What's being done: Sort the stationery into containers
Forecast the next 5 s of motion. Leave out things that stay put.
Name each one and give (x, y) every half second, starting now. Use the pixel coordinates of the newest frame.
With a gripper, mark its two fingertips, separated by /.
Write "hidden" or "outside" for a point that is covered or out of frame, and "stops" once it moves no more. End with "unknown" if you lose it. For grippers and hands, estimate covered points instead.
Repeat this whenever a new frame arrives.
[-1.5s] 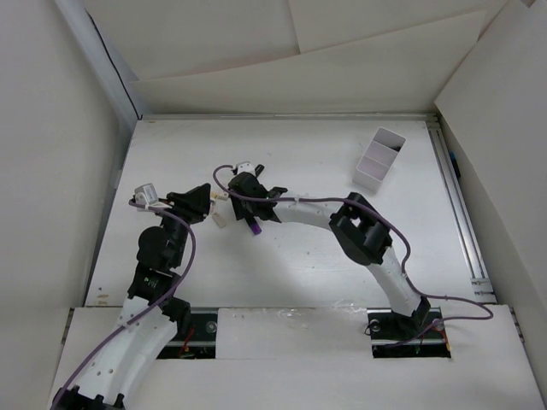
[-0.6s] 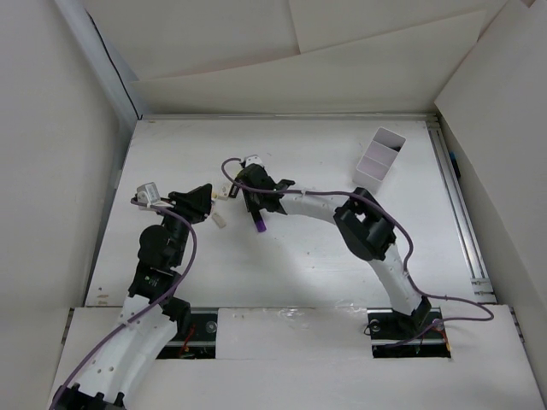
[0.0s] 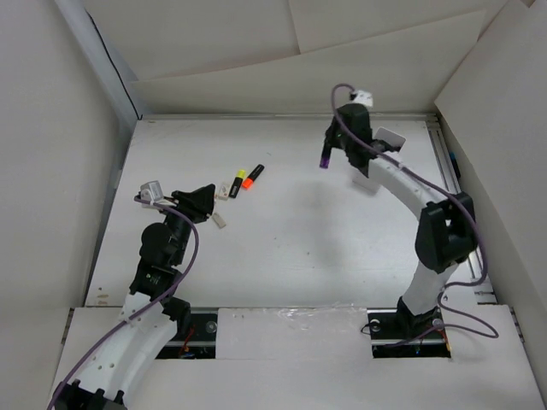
purple highlighter: (327, 152) hidden hidden hidden (395, 137) (392, 142) hidden hidden hidden hidden hidden
right gripper: (326, 138)/(335, 142) (354, 133)/(363, 136) (382, 128)/(392, 130) (394, 127)/(404, 129) (393, 130)/(405, 130) (387, 134)/(403, 134) (360, 132)/(372, 133) (278, 136)/(291, 139) (252, 170)/(267, 172) (249, 176)/(261, 176) (255, 181)/(264, 181)

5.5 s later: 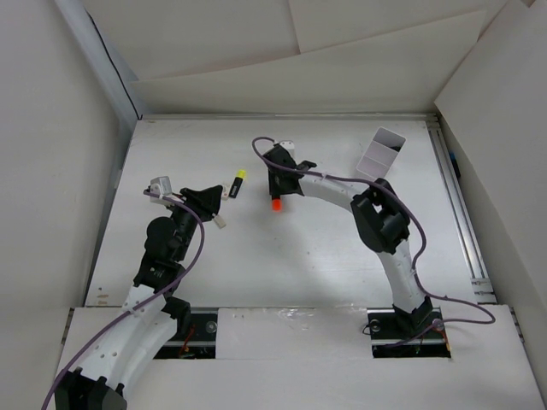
orange highlighter: (275, 196) (275, 197) (275, 197) (321, 164) (370, 127) hidden (394, 130) (392, 138) hidden (390, 144) (390, 144)
right gripper: (270, 195)/(280, 195) (268, 187)/(284, 187) (267, 188)/(283, 187) (316, 155)/(326, 158) (368, 120)/(376, 125) (391, 120)/(400, 123) (391, 125)/(402, 127) (389, 131)/(400, 133) (378, 136)/(393, 138) (329, 135)/(344, 139) (246, 158)/(259, 159)

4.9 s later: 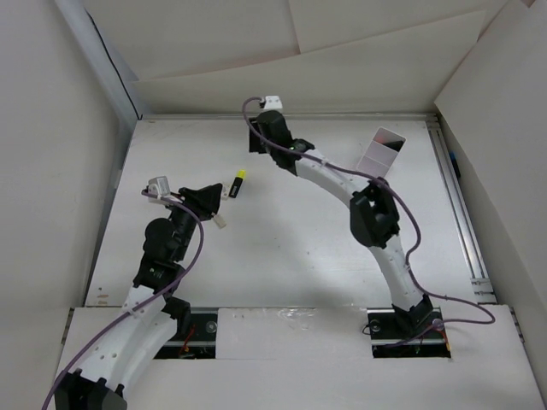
yellow highlighter: (237, 184) (237, 184) (238, 184) (250, 192) (273, 207) (274, 208) (274, 208) (276, 208) (291, 188) (328, 164) (386, 126)
right gripper: (250, 152)/(263, 154) (233, 178)/(246, 177) (235, 180)/(245, 180) (247, 188)/(256, 189) (271, 200)/(282, 202) (270, 198)/(286, 197) (270, 197)/(283, 197) (271, 197)/(282, 197) (289, 175)/(299, 177) (329, 150)/(338, 154) (389, 113)/(396, 120)

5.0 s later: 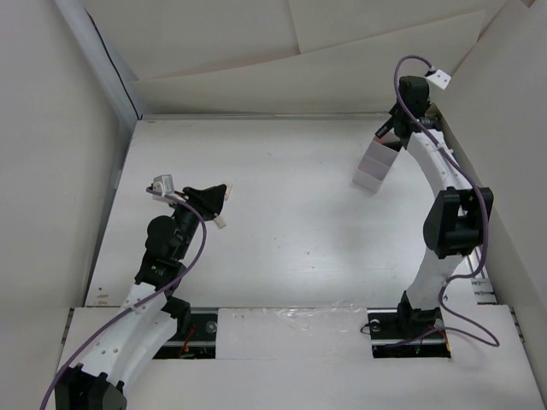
yellow highlighter: (388, 125) hidden hidden hidden (393, 147) stops
left gripper: (225, 184)/(227, 188) (226, 184)/(228, 188) (226, 184)/(229, 188) (226, 184)/(228, 188) (224, 184)/(226, 188) (219, 199)/(224, 206) (214, 219)/(228, 219) (213, 225)/(229, 222) (220, 225)/(233, 222) (230, 225)/(238, 222) (305, 190)/(313, 188)
right gripper: (391, 112)/(398, 119) (391, 118)/(399, 123) (391, 124)/(401, 128) (376, 133)/(387, 137) (353, 142)/(365, 146) (304, 186)/(317, 190) (299, 207)/(317, 210) (302, 217)/(320, 219) (306, 216)/(323, 220) (310, 215)/(327, 219) (354, 197)/(369, 207)

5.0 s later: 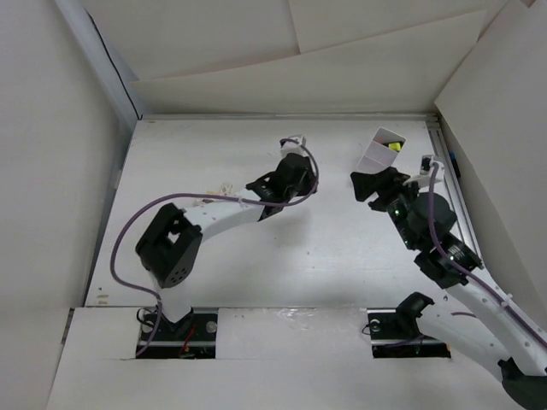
left gripper: (308, 189)/(315, 187) (352, 172)/(356, 176) (367, 162)/(370, 167) (368, 162)/(370, 168) (363, 164)/(366, 173) (319, 151)/(318, 159) (259, 181)/(259, 193) (225, 195)/(230, 209) (204, 196)/(209, 203) (189, 197)/(194, 199) (190, 198)/(195, 200)
right gripper: (356, 196)/(371, 207) (369, 188)/(384, 200) (369, 189)/(384, 201) (369, 191)/(383, 202) (369, 193)/(382, 203) (347, 182)/(359, 203) (299, 200)/(314, 214) (263, 212)/(278, 210) (245, 208)/(258, 202) (232, 204)/(242, 195) (229, 203)/(239, 194)

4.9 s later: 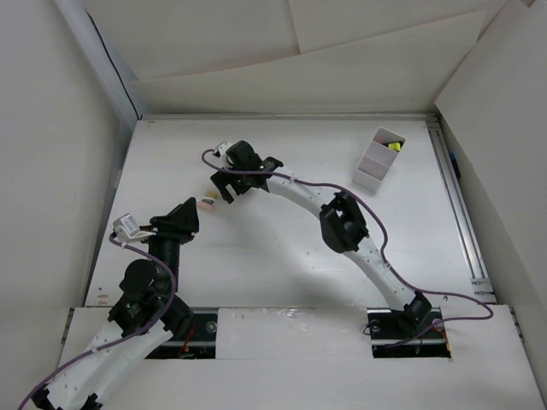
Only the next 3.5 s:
left gripper: (191, 198)/(196, 200) (189, 199)/(194, 201) (187, 200)/(192, 202) (186, 201)/(191, 203) (190, 202)/(195, 205) (222, 203)/(224, 210) (233, 202)/(235, 209) (237, 202)/(238, 209)
right gripper: (230, 202)/(240, 194) (223, 205)/(233, 197) (223, 204)/(231, 198) (224, 205)/(231, 200) (239, 209)/(247, 205) (288, 173)/(298, 174) (341, 150)/(350, 156) (366, 146)/(374, 154)

